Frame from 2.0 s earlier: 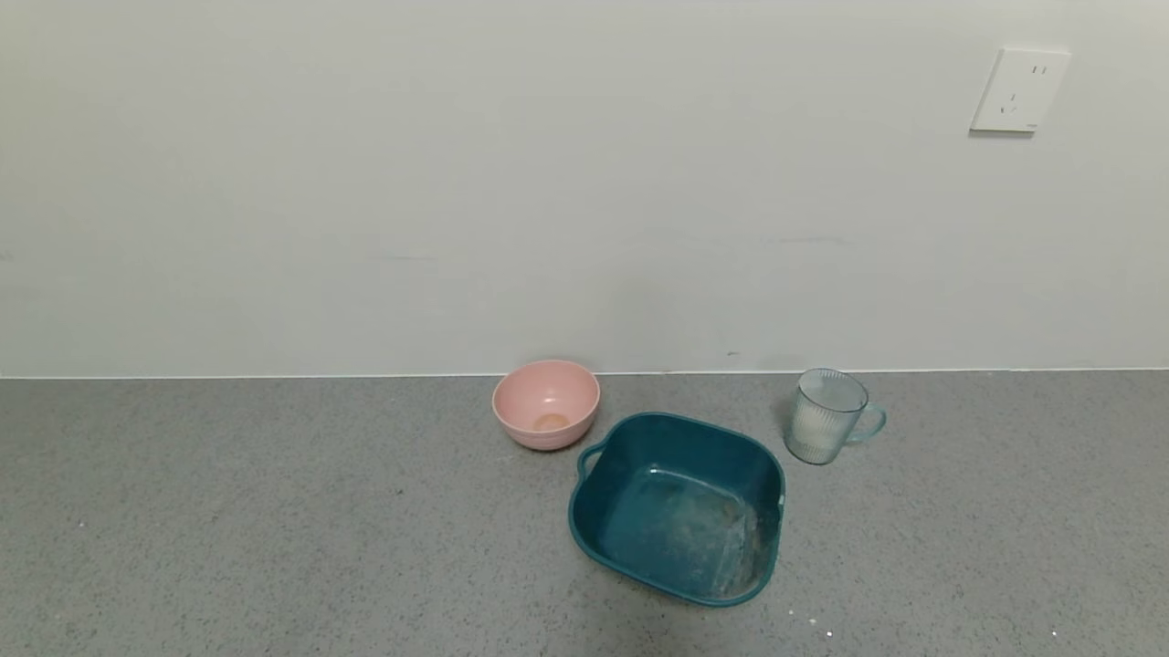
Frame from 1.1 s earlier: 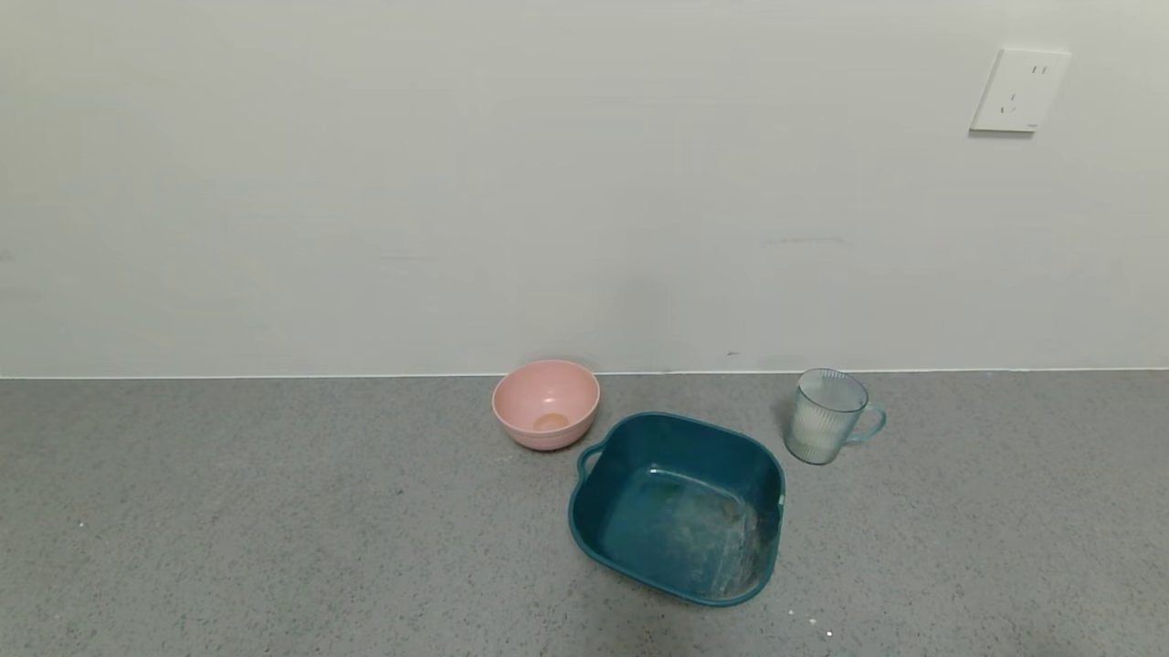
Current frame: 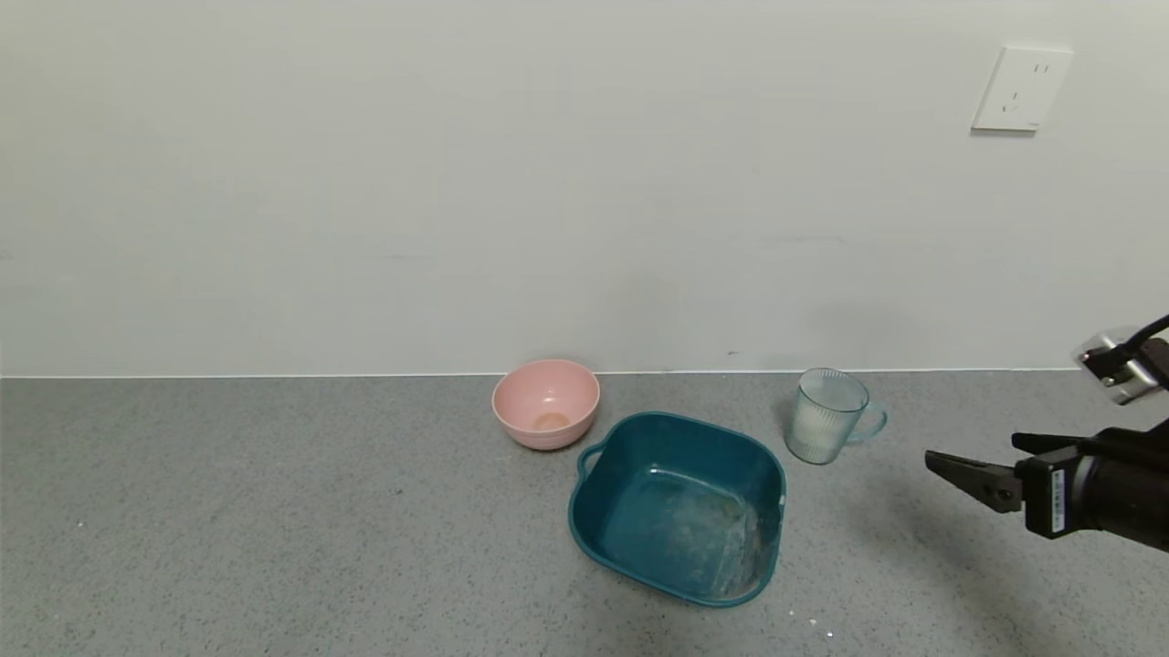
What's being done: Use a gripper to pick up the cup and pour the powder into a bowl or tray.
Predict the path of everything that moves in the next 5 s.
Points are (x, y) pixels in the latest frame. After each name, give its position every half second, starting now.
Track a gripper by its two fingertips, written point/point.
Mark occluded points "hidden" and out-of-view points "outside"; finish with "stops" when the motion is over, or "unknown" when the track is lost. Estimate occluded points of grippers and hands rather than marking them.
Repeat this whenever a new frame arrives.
clear blue-tinted cup: (829, 416) (829, 416) (829, 416) (829, 416) (829, 416) (829, 416) (829, 416) (831, 415) (837, 405) (844, 389) (846, 351)
white powder: (818, 433) (818, 433) (818, 433) (818, 433) (818, 433) (818, 433) (818, 433) (820, 431) (827, 422) (834, 405) (840, 366)
robot's right gripper: (930, 457)/(1013, 439) (846, 464)/(917, 446) (817, 471)/(885, 455) (816, 450)/(882, 439) (805, 438)/(868, 429) (797, 432)/(860, 423) (792, 425)/(855, 417) (793, 423)/(850, 416) (800, 422)/(848, 416) (817, 393)/(868, 387) (842, 350)/(901, 331)

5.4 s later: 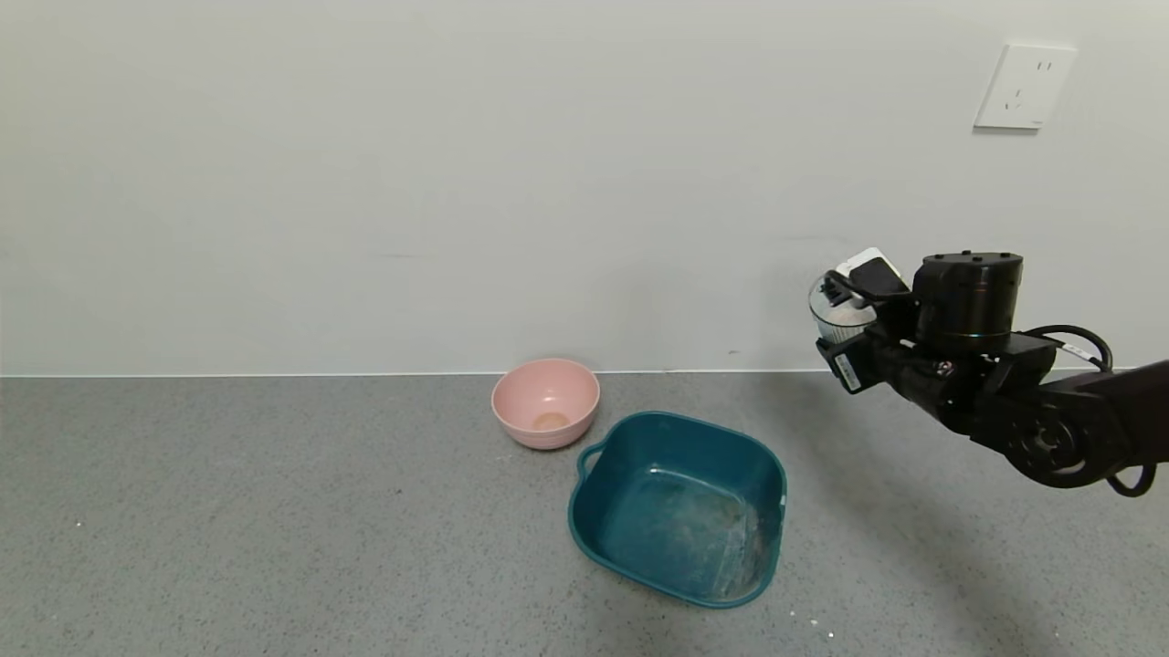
clear blue-tinted cup: (848, 321) (813, 327) (778, 340) (756, 360) (752, 370) (749, 381) (746, 389) (747, 378) (748, 377) (777, 359) (849, 327)
white powder: (844, 336) (812, 340) (779, 354) (752, 379) (738, 405) (724, 432) (710, 458) (698, 500) (692, 523) stops
robot's right gripper: (828, 340)/(887, 310) (801, 354)/(852, 310) (771, 366)/(808, 315) (761, 385)/(780, 330) (762, 406)/(759, 351) (760, 412)/(743, 359) (765, 413)/(740, 361) (765, 400)/(746, 346) (754, 400)/(759, 341) (777, 378)/(809, 321) (828, 346)/(890, 306)

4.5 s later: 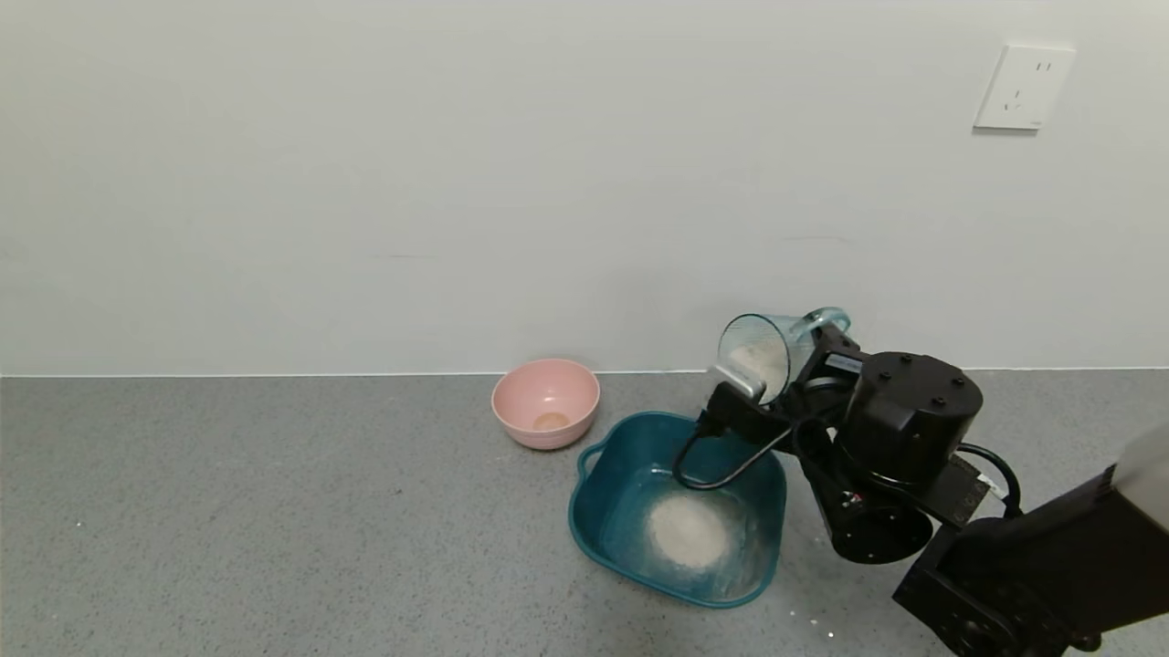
clear blue-tinted cup: (780, 358) (850, 327) (866, 340) (876, 338) (872, 365) (851, 399) (843, 420) stops
robot's right gripper: (779, 376)/(814, 320) (832, 344)/(896, 306) (840, 361)/(909, 340) (838, 355)/(904, 340) (840, 374)/(901, 369) (819, 415)/(875, 408) (811, 431)/(865, 424) (808, 432)/(867, 424) (804, 433)/(870, 425) (802, 431)/(872, 421) (811, 443)/(885, 432)

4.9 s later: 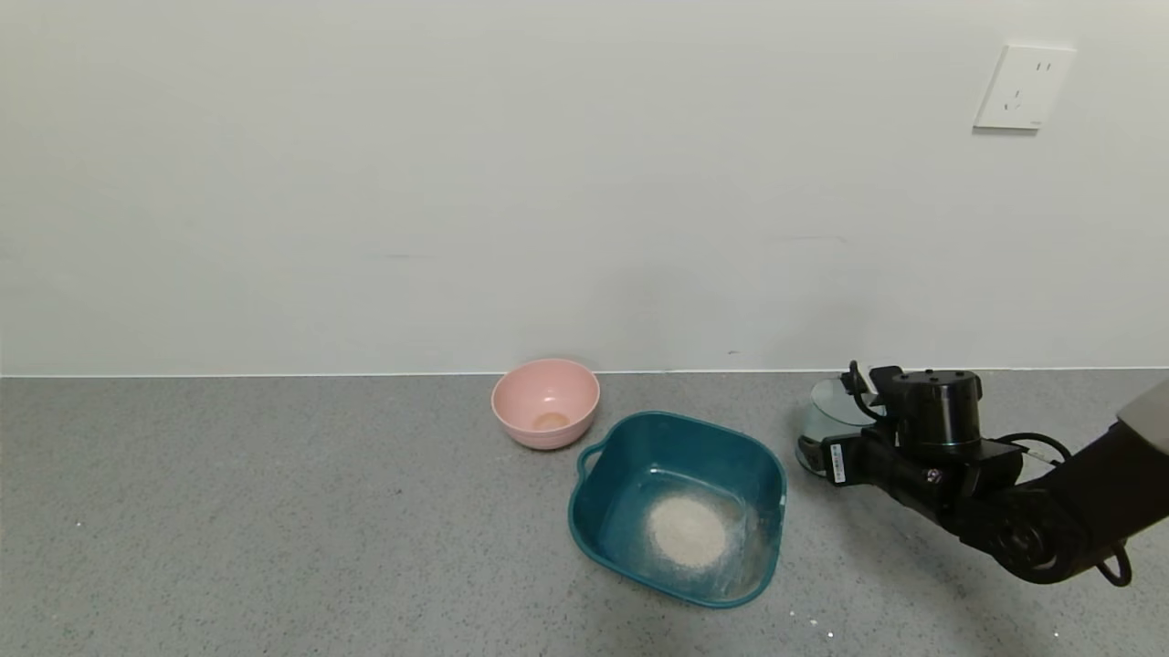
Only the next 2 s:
robot's right gripper: (807, 440)/(880, 430) (822, 448)/(899, 438) (878, 467)/(969, 454) (1006, 525)/(1125, 512) outside

